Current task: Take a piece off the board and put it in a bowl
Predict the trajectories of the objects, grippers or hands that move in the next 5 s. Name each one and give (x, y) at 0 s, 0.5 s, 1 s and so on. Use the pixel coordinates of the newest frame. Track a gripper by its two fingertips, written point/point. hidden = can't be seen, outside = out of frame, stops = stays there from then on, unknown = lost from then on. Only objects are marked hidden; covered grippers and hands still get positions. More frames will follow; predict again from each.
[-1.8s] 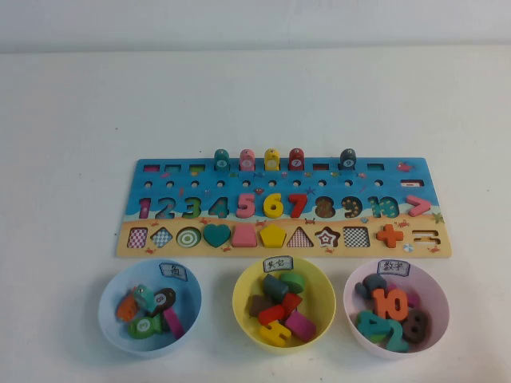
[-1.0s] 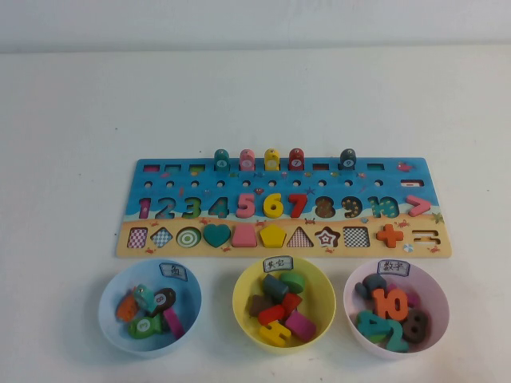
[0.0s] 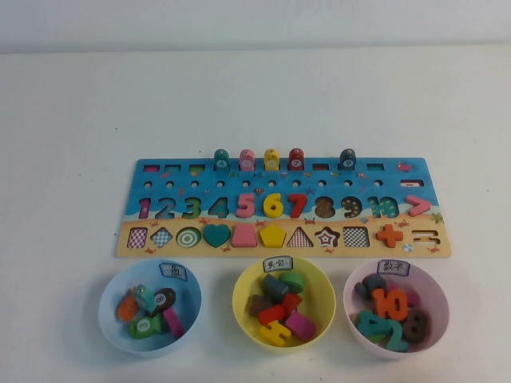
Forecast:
robot's right gripper: outside outside (478, 43)/(478, 43) (402, 114)/(402, 114) (363, 132)/(363, 132) (333, 141)/(357, 133) (340, 145)/(365, 138) (337, 157)/(361, 152) (339, 165)/(357, 162) stops

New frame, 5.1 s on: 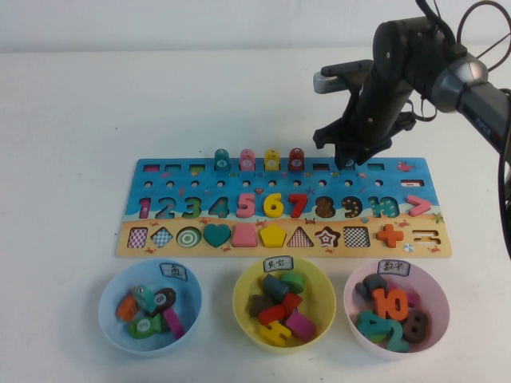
dark blue fish piece: (347, 159) (347, 158) (347, 148) (310, 131) (214, 145) hidden hidden (175, 310) stops
magenta fish piece: (173, 323) (173, 323) (173, 323) (173, 323) (173, 323) (173, 324) (171, 331) stops
robot's right gripper: (341, 165)/(355, 162) (342, 164)/(356, 161) (340, 154)/(354, 152) (313, 119)/(328, 117) (204, 207)/(216, 192) (177, 297)/(192, 266) (158, 222)/(159, 220) (260, 220)/(260, 219) (474, 335)/(474, 335) outside outside

